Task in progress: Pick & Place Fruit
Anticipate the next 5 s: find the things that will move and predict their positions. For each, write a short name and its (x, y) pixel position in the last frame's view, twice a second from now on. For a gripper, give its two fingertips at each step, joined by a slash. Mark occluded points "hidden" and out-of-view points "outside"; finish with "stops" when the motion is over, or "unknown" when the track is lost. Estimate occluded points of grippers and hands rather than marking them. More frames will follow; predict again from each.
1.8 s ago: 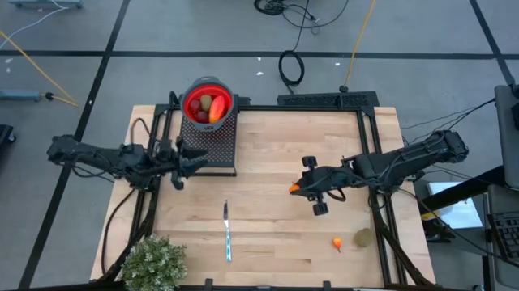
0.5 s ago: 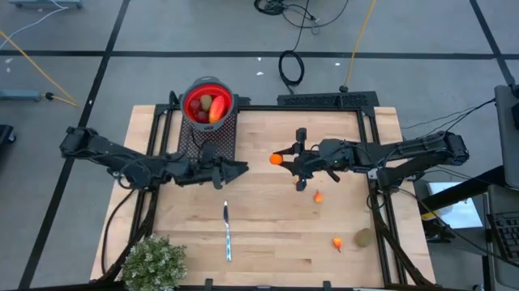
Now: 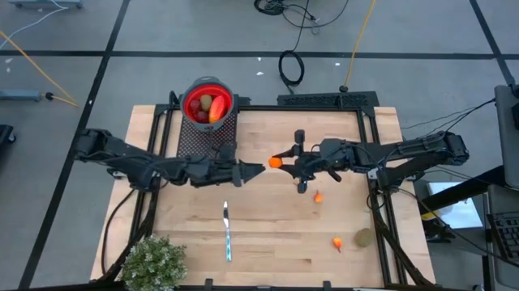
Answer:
small orange fruit: (275, 162) (276, 162) (275, 167) (272, 171) (272, 168) (271, 166) (271, 165) (270, 164) (268, 160) (251, 139) (235, 126)
robot's left gripper: (264, 166)/(266, 168) (274, 165)/(276, 167) (274, 163)/(277, 164) (275, 164)/(277, 166) (275, 166)/(277, 169) (275, 168)/(277, 170) (276, 166)/(277, 167) (276, 166)/(277, 168) (273, 160)/(274, 163) (255, 139)/(257, 142) (239, 125)/(242, 128)
robot's right gripper: (273, 164)/(273, 157) (274, 165)/(273, 158) (274, 170)/(273, 163) (269, 173)/(268, 166) (269, 167)/(268, 160) (269, 165)/(268, 159) (269, 166)/(268, 158) (273, 171)/(272, 157) (293, 171)/(292, 159) (299, 168)/(299, 168) (309, 168)/(309, 168)

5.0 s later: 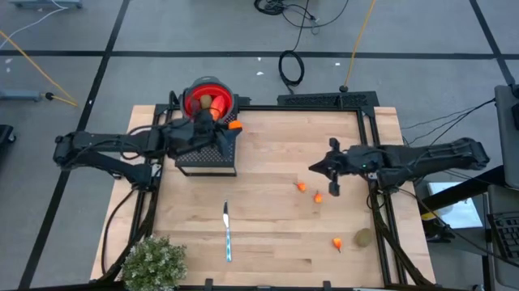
small orange fruit: (235, 126) (225, 114) (215, 102) (208, 95) hidden hidden (204, 105) stops
robot's left gripper: (239, 125)/(242, 128) (233, 117)/(237, 120) (215, 97)/(220, 99) (211, 96)/(216, 99) (206, 97)/(212, 99) (205, 97)/(210, 99) (203, 96)/(211, 98) (201, 95)/(211, 97) (212, 103)/(219, 104) (213, 114)/(217, 116) (225, 125)/(227, 127)
robot's right gripper: (309, 168)/(309, 168) (324, 166)/(324, 166) (334, 165)/(334, 165) (337, 166)/(337, 166) (337, 166)/(337, 166) (337, 166)/(337, 166) (337, 166)/(337, 166) (337, 166)/(337, 166) (337, 166)/(337, 165) (336, 168)/(336, 168) (338, 179)/(338, 179)

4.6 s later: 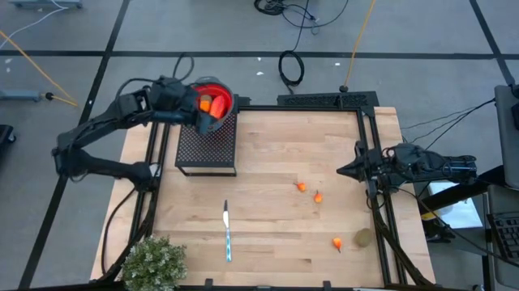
robot's left gripper: (215, 118)/(219, 120) (228, 127)/(229, 129) (237, 145)/(237, 145) (227, 153)/(227, 153) (211, 159)/(211, 159) (201, 160)/(201, 160) stops
robot's right gripper: (336, 171)/(336, 171) (338, 182)/(338, 182) (333, 197)/(333, 197) (337, 205)/(337, 205) (338, 213)/(338, 213) (348, 230)/(348, 230) (368, 241)/(368, 240) (375, 242)/(369, 236) (376, 242)/(366, 232) stops

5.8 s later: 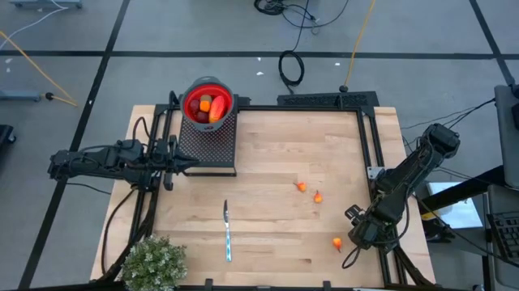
brown kiwi: hidden hidden (342, 226) (315, 205) (299, 186) (300, 176) (317, 183) (332, 194) (328, 199) (309, 186) (286, 169)
robot's left gripper: (200, 162)/(200, 163) (199, 160)/(199, 161) (195, 154)/(195, 155) (201, 154)/(200, 155) (218, 164)/(218, 165) (233, 171)/(233, 172) (246, 182)/(246, 183) (248, 183)/(248, 185) (248, 183)/(248, 185) (249, 175)/(248, 178) (253, 167)/(252, 178)
robot's right gripper: (369, 242)/(362, 234) (366, 239)/(359, 231) (350, 229)/(346, 220) (320, 210)/(319, 200) (304, 192)/(303, 182) (304, 181)/(301, 172) (321, 183)/(312, 178) (345, 197)/(331, 192) (335, 203)/(324, 193) (303, 180)/(300, 168) (284, 170)/(283, 159)

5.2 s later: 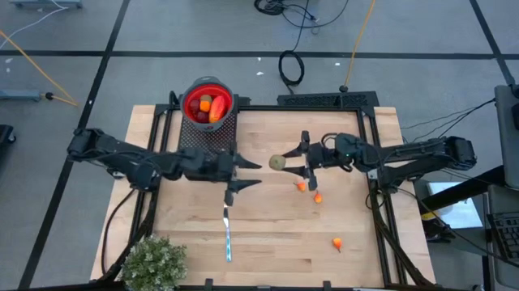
brown kiwi: (277, 162) (278, 163) (278, 164) (277, 164) (276, 164) (275, 165) (274, 167) (260, 159) (235, 131) (221, 112) hidden
robot's left gripper: (262, 168)/(261, 182) (270, 164)/(270, 180) (275, 158)/(274, 176) (282, 156)/(282, 174) (287, 157)/(286, 172) (286, 161)/(285, 172) (285, 162)/(285, 172) (270, 154)/(271, 165) (244, 123)/(248, 133) (226, 97)/(232, 106) (216, 83)/(222, 91)
robot's right gripper: (281, 168)/(280, 157) (283, 167)/(281, 157) (283, 169)/(281, 159) (281, 168)/(279, 159) (281, 168)/(279, 159) (281, 168)/(279, 159) (281, 170)/(279, 159) (284, 176)/(281, 165) (289, 180)/(288, 172) (289, 178)/(289, 176) (290, 179)/(290, 179)

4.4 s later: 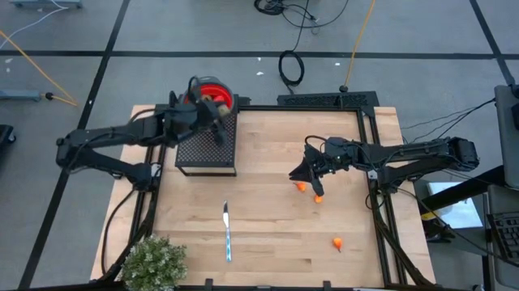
brown kiwi: (221, 112) hidden hidden hidden hidden hidden hidden hidden (212, 91) stops
robot's left gripper: (228, 102)/(234, 111) (217, 85)/(223, 93) (213, 82)/(219, 90) (216, 82)/(221, 91) (215, 81)/(219, 89) (215, 83)/(219, 91) (212, 84)/(218, 94) (211, 78)/(220, 90) (208, 76)/(215, 85) (202, 105)/(205, 111) (213, 133)/(213, 135)
robot's right gripper: (289, 178)/(289, 175) (290, 179)/(290, 179) (298, 173)/(298, 173) (315, 174)/(315, 174) stops

